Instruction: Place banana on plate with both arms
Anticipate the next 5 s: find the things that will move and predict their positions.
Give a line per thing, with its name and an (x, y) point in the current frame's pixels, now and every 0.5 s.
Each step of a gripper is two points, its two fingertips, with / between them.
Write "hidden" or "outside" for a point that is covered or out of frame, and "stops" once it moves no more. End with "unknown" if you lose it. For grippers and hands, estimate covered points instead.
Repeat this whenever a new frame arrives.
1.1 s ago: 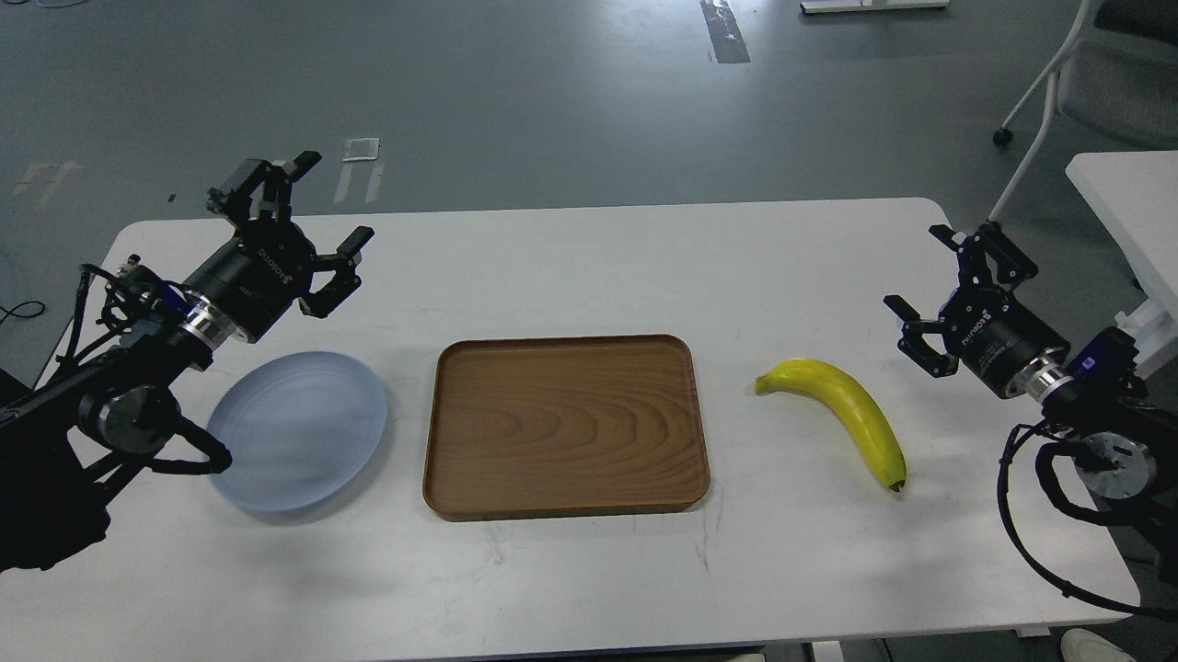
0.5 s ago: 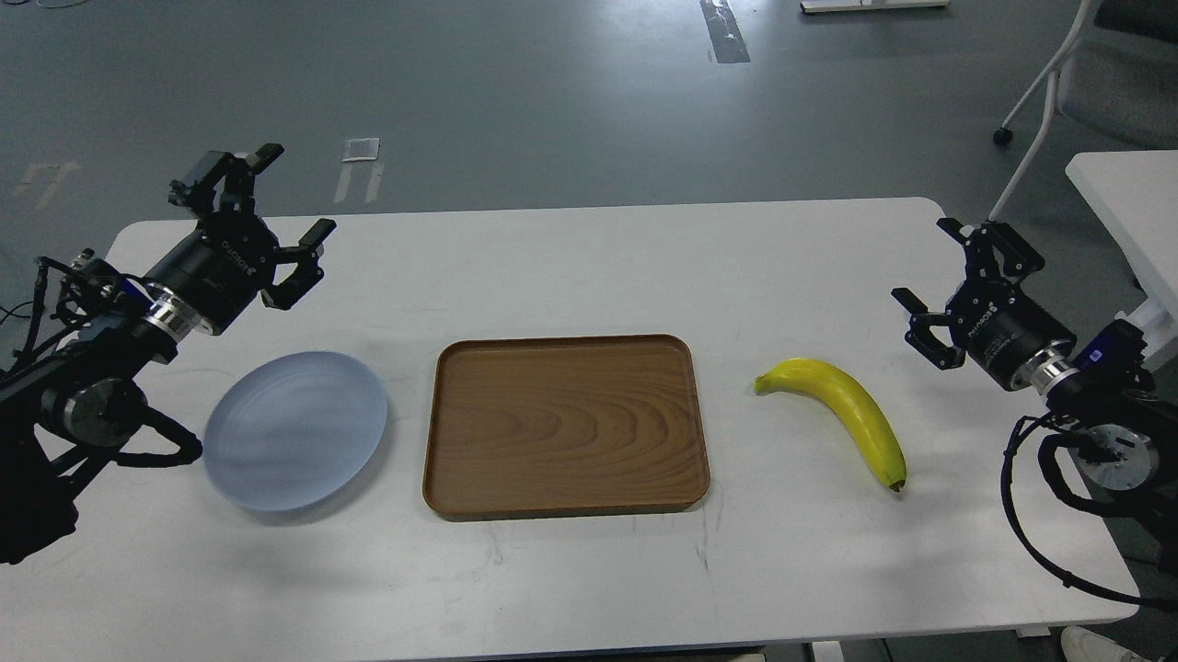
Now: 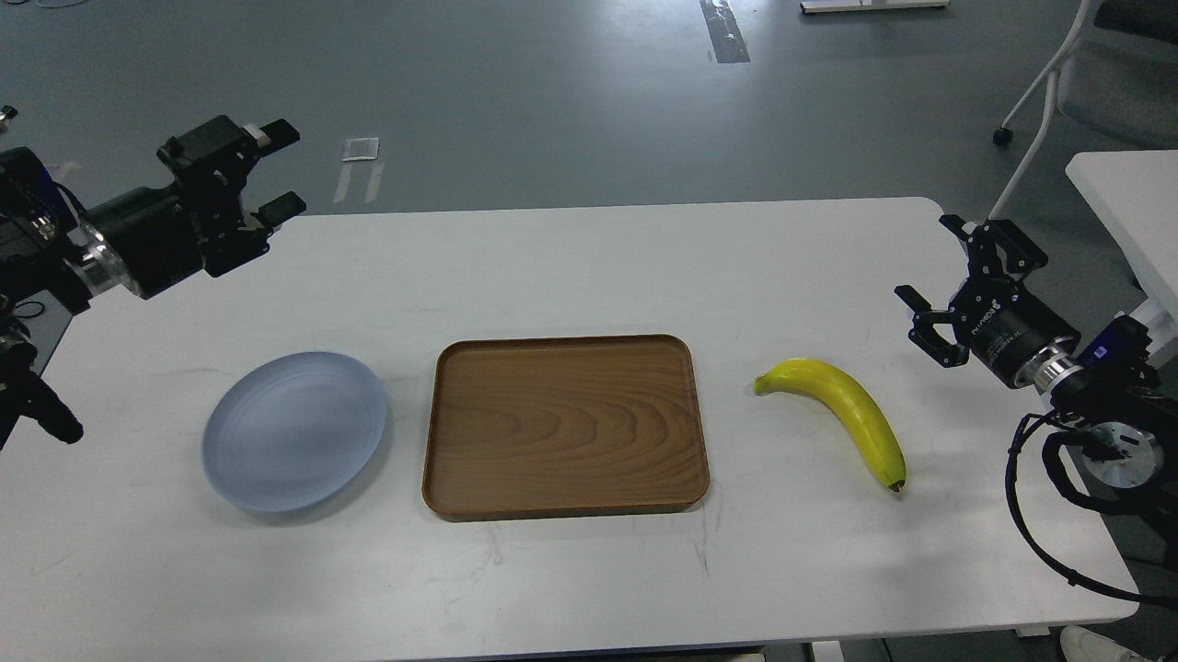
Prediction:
light blue plate: (296, 430) (296, 430) (296, 430) (296, 430) (293, 417) (428, 360) (560, 380) (577, 403) (571, 409) stops
robot's left gripper: (291, 127)/(298, 192) (287, 353)/(230, 343) (241, 410)/(182, 408) (229, 419)/(220, 419) (224, 401)/(224, 401) (317, 301)/(317, 301) (509, 319)/(509, 319) (527, 346)/(527, 346) (538, 360)/(497, 345) (550, 226)/(510, 254) (279, 106)/(332, 179)

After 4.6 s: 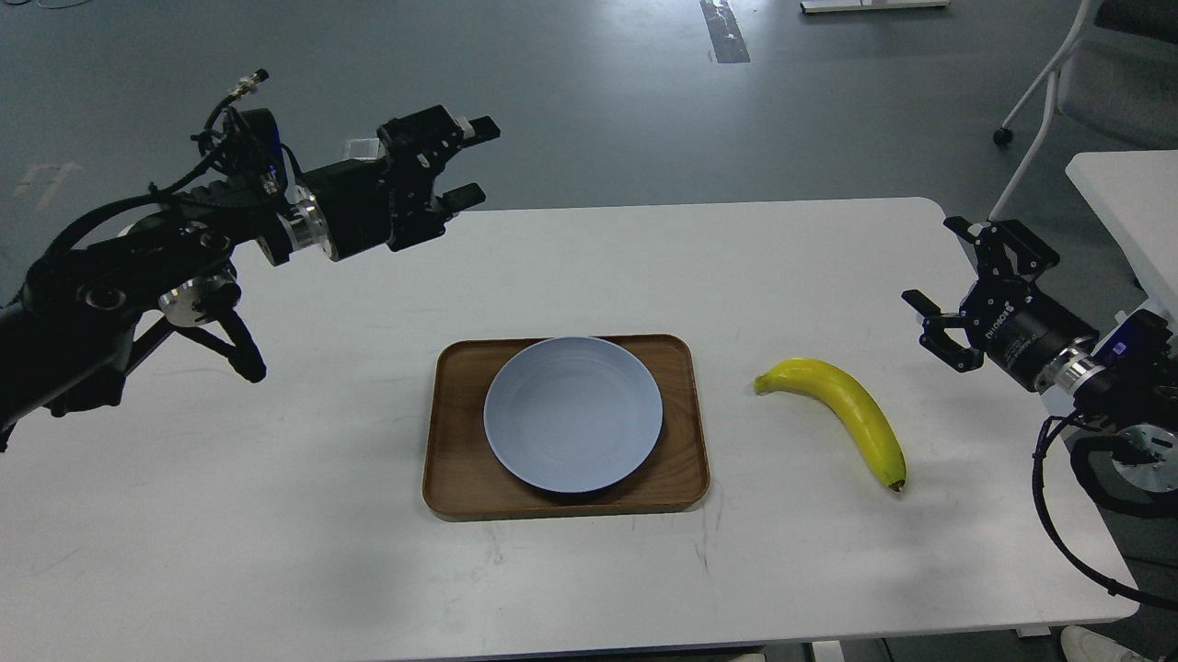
yellow banana: (847, 410) (847, 410) (847, 410) (847, 410) (847, 410) (847, 410) (767, 338) (679, 343) (606, 389) (596, 384) (594, 386)
robot's left gripper: (488, 113)/(481, 179) (250, 139)/(306, 208) (236, 136)/(294, 204) (232, 134)/(291, 203) (227, 129)/(287, 198) (213, 126)/(274, 196) (202, 116)/(264, 187) stops
robot's right gripper: (955, 221)/(912, 289) (938, 230)/(910, 301) (882, 250)/(922, 276) (850, 369)/(907, 347) (820, 413)/(869, 387) (848, 419)/(855, 416) (837, 321)/(842, 318) (652, 345)/(658, 341) (616, 398)/(623, 393) (599, 392)/(608, 388) (585, 391)/(629, 375)

